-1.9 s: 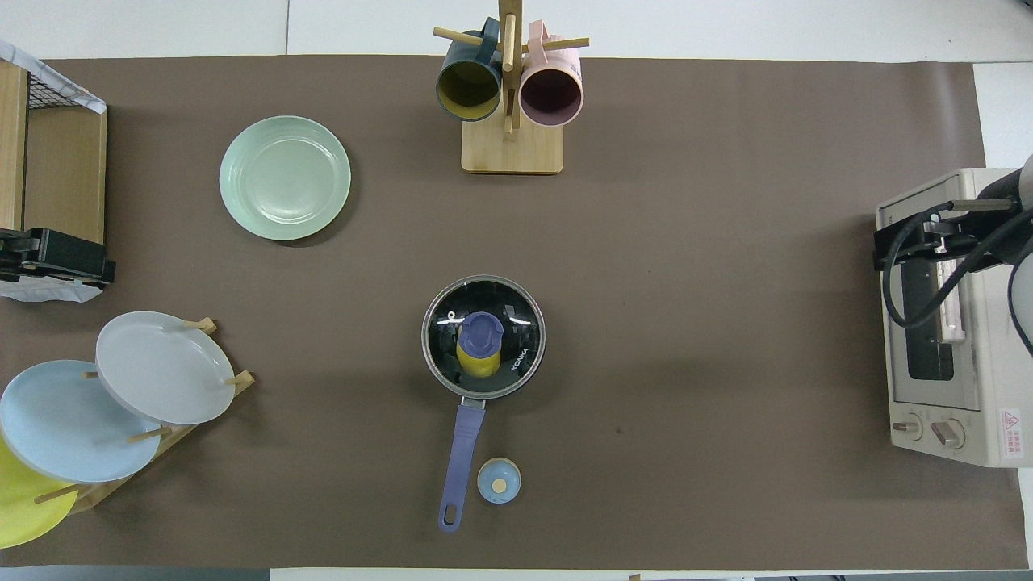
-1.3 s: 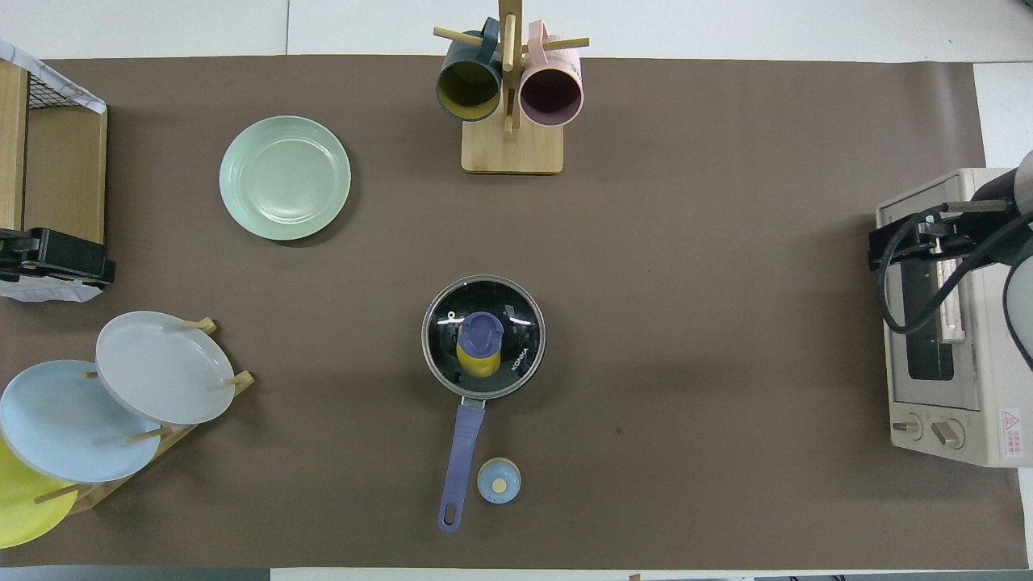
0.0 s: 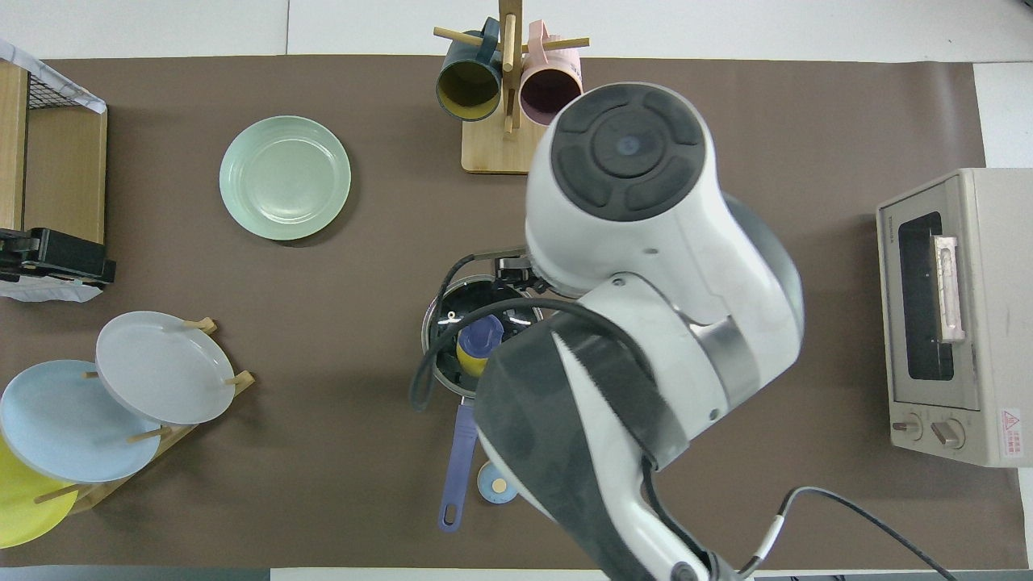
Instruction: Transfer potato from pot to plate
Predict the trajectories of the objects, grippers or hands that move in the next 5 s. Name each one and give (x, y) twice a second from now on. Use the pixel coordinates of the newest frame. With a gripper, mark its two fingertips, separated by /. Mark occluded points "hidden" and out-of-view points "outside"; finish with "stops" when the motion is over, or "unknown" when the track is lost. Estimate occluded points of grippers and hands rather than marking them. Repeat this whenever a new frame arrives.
glass lid with blue knob: (483, 336) (483, 336) (483, 336) (483, 336) (483, 336) (511, 324) (593, 291) (675, 257) (735, 244) (750, 253) (760, 261)
robot's left gripper: (103, 270)/(13, 270) (103, 270)/(13, 270) (103, 270)/(13, 270) (103, 270)/(13, 270) (103, 270)/(13, 270) (103, 270)/(13, 270) (103, 270)/(13, 270) (103, 270)/(13, 270) (103, 271)/(13, 271) (130, 279)/(41, 276) (374, 310)/(295, 310)
robot's right gripper: (612, 274)/(532, 280) (511, 297)/(437, 304) (503, 314)/(437, 323) (509, 321)/(446, 331) (511, 326)/(452, 335) (506, 326)/(463, 333) (565, 273)/(519, 282) (721, 203)/(677, 219) (764, 224)/(724, 240) (775, 232)/(737, 247) (789, 241)/(752, 256)

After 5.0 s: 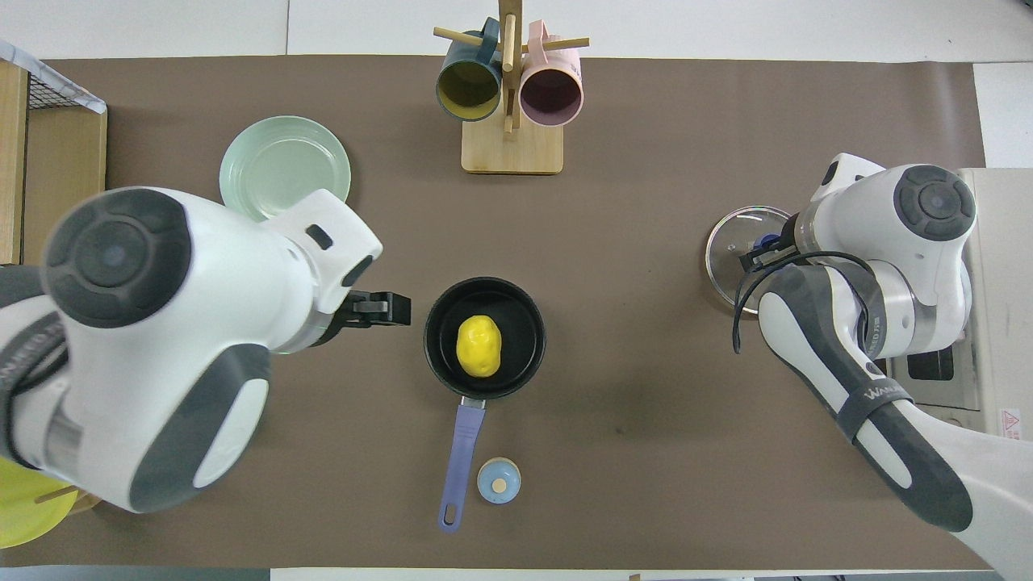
yellow potato: (478, 345) (478, 345) (478, 345) hidden hidden hidden (483, 347) (481, 343) (450, 318) (329, 247) (272, 200)
robot's left gripper: (385, 312)/(307, 312) (496, 314)/(432, 316) (503, 313)/(443, 314) (505, 323)/(446, 323) (507, 333)/(450, 333) (511, 338)/(454, 337) (503, 336)/(465, 336) (503, 331)/(465, 332) (476, 304)/(433, 309) (344, 216)/(295, 224) (273, 172)/(231, 174)
robot's right gripper: (789, 241)/(752, 256) (793, 245)/(749, 263) (828, 213)/(765, 237) (897, 191)/(813, 217) (935, 222)/(847, 234) (937, 241)/(851, 247) (947, 248)/(860, 252) (950, 263)/(863, 267) (951, 256)/(864, 260) stops

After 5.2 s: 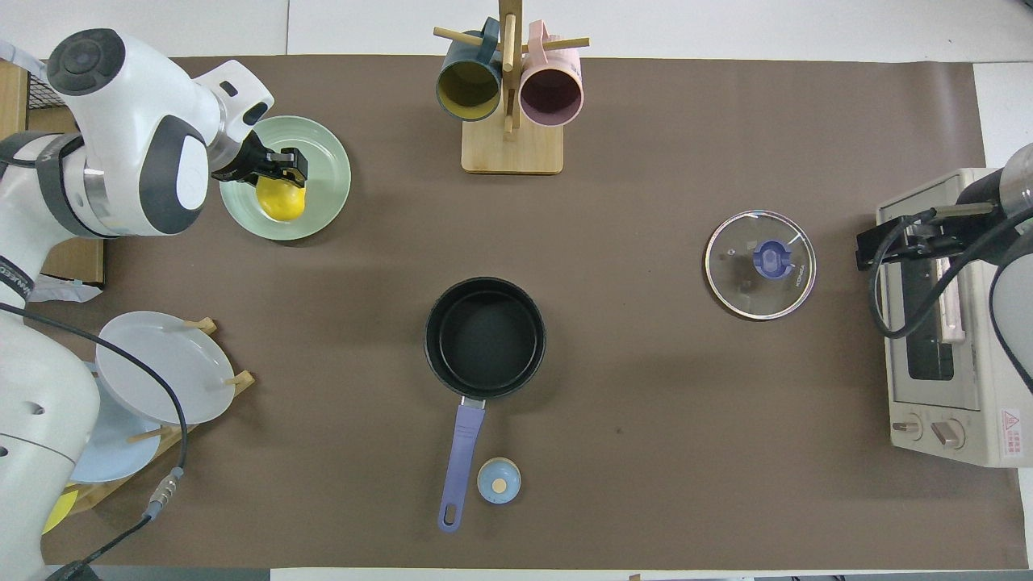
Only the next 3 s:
robot's left gripper: (297, 179)/(259, 180) (301, 191)/(264, 190) (300, 183)/(244, 183) (174, 185)/(99, 188) (67, 277)/outside (91, 295)/outside (80, 276)/outside

